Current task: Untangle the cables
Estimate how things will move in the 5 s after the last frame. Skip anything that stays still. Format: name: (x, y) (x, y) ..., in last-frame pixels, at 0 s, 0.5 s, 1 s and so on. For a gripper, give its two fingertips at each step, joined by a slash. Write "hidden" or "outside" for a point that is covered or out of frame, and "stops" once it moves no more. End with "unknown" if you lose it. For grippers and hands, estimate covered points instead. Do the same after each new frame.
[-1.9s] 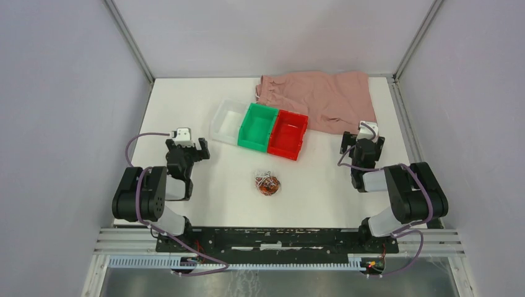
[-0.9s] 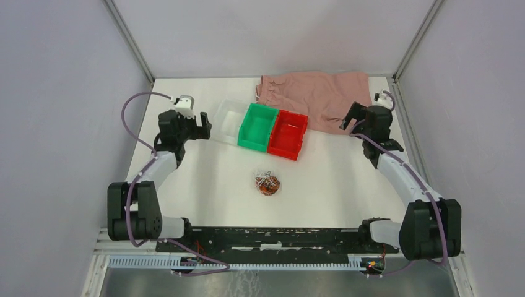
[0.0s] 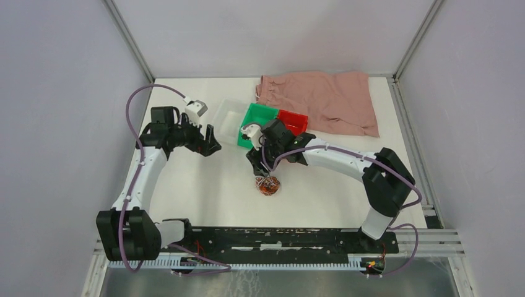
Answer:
tangled cable bundle: (267, 183) (267, 183) (259, 178) (250, 178) (240, 178) (242, 180) (241, 180) (239, 183) (234, 182) (231, 181) (236, 177)
thin white cable: (266, 180) (266, 180) (259, 176) (250, 175) (241, 175) (241, 178) (241, 178) (239, 179) (235, 177) (231, 173) (233, 162)
robot's left gripper: (205, 138)/(220, 147) (204, 137)/(220, 147) (208, 142)/(222, 153) (230, 154)/(237, 169) (239, 162)/(242, 171) (242, 166)/(242, 166) (243, 168)/(243, 168) (244, 164)/(244, 164) (244, 161)/(244, 161) (243, 152)/(243, 152) (237, 134)/(237, 134)
robot's right gripper: (255, 173)/(263, 163) (257, 169)/(257, 169) (256, 162)/(256, 162) (250, 161)/(250, 161) (241, 166)/(241, 166) (237, 167)/(237, 167) (250, 164)/(259, 156) (248, 165)/(259, 157) (232, 170)/(242, 162) (233, 168)/(244, 162) (249, 171)/(261, 167)

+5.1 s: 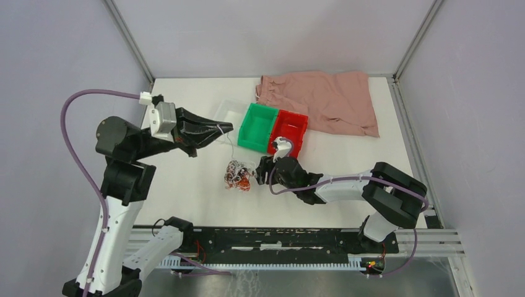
tangled cable bundle: (238, 176) (236, 181) (239, 185) (243, 190) (232, 184) (233, 185) (234, 187) (237, 192) stops
thin white cable: (233, 159) (229, 159) (236, 167) (239, 171) (227, 154) (207, 130) (183, 102) (182, 108) (204, 142) (196, 155) (200, 176)
robot's left gripper: (233, 124)/(233, 124) (226, 117)/(226, 117) (235, 132)/(235, 132) (234, 130)/(234, 130) (228, 110)/(228, 110) (200, 59)/(200, 59) outside (140, 30)/(140, 30) (181, 64)/(181, 64) (159, 73)/(159, 73) (165, 97)/(178, 107)
robot's right gripper: (253, 171)/(266, 168) (259, 168)/(273, 163) (241, 171)/(248, 155) (220, 162)/(226, 153) (223, 176)/(229, 168) (227, 180)/(235, 173) (226, 180)/(235, 173) (232, 183)/(243, 174) (227, 181)/(235, 172) (235, 181)/(245, 171) (233, 187)/(241, 176)

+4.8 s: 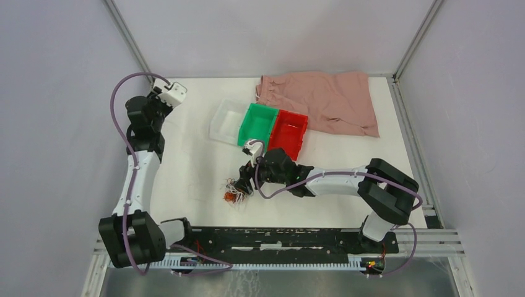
tangled cable bundle: (235, 193) (235, 193) (235, 193) (237, 194) (238, 192) (237, 192) (217, 150) (231, 181) (232, 189) (234, 189) (237, 191)
thin white cable: (197, 172) (205, 182) (205, 182) (214, 180) (227, 185) (231, 185) (218, 152) (230, 182) (229, 185) (230, 182) (230, 180)
robot's left gripper: (153, 94)/(160, 98) (182, 131)/(198, 148) (200, 166)/(208, 187) (220, 185)/(223, 206) (214, 181)/(217, 194) (220, 186)/(220, 187) (222, 154)/(222, 154) (227, 163)/(227, 163) (229, 166)/(229, 166) (230, 169)/(230, 169) (231, 172)/(231, 172)
robot's right gripper: (235, 185)/(243, 174) (231, 194)/(235, 185) (227, 186)/(227, 186) (234, 181)/(236, 179) (236, 172)/(241, 166) (236, 172)/(243, 165) (232, 174)/(239, 163) (233, 166)/(238, 151) (227, 175)/(229, 160) (225, 178)/(224, 169) (229, 184)/(229, 175)

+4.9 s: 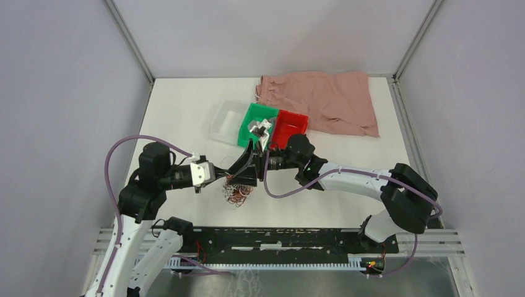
tangled cable bundle: (237, 192) (234, 188) (235, 189) (230, 196) (233, 196) (236, 209) stops
thin white cable: (231, 180) (230, 180) (231, 182) (229, 182) (229, 174) (222, 145) (200, 92) (219, 118) (246, 131) (280, 130) (280, 109)
robot's left gripper: (231, 172)/(231, 172) (231, 171)/(231, 171) (231, 169)/(231, 169) (231, 155)/(231, 155) (227, 139)/(227, 139) (210, 91)/(210, 91) (180, 45)/(180, 45) (196, 72)/(196, 72) (237, 102)/(237, 102) (274, 97)/(274, 97) (282, 63)/(282, 63)
robot's right gripper: (228, 182)/(227, 173) (232, 187)/(232, 176) (225, 182)/(223, 175) (219, 183)/(217, 179) (219, 184)/(218, 181) (225, 199)/(226, 194) (233, 203)/(237, 196) (234, 170)/(242, 153) (251, 145)/(261, 130) (280, 127)/(295, 121) (283, 116)/(297, 113)

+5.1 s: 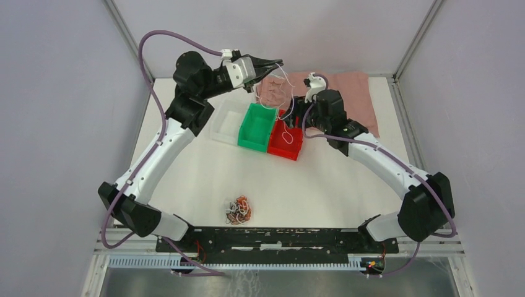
thin white cable: (279, 103) (285, 110) (289, 115) (292, 120) (291, 123) (291, 127) (290, 130) (288, 131) (290, 131) (289, 133) (288, 134)
robot's left gripper: (283, 62)/(283, 62) (290, 65)/(290, 65) (289, 77)/(289, 77) (302, 93)/(302, 93) (302, 98)/(302, 98) (277, 96)/(277, 96) (276, 102)/(276, 102) (280, 103)/(280, 103) (299, 109)/(299, 109) (283, 119)/(283, 119) (281, 120)/(290, 125)
robot's right gripper: (283, 116)/(295, 113) (286, 115)/(298, 114) (309, 114)/(326, 117) (328, 116)/(344, 123) (326, 117)/(340, 124) (323, 116)/(333, 121) (297, 118)/(302, 121) (287, 121)/(291, 122) (298, 124)/(302, 125) (296, 122)/(302, 124) (302, 123)/(308, 125)

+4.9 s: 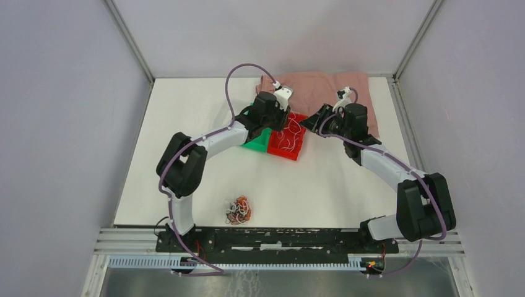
robot's left gripper: (282, 119)/(288, 122) (258, 113)/(274, 121) (220, 97)/(237, 105) (208, 117)/(224, 125) (208, 132)/(219, 139) (208, 136)/(217, 144) (210, 125)/(220, 135) (210, 121)/(220, 132) stops
robot's right gripper: (301, 122)/(305, 124) (298, 115)/(305, 117) (288, 135)/(295, 136) (289, 141)/(294, 140) (285, 126)/(289, 126) (283, 130)/(285, 130) (281, 135)/(284, 135) (280, 123)/(284, 122) (280, 129)/(282, 129) (284, 134)/(286, 133) (282, 119)/(289, 118)

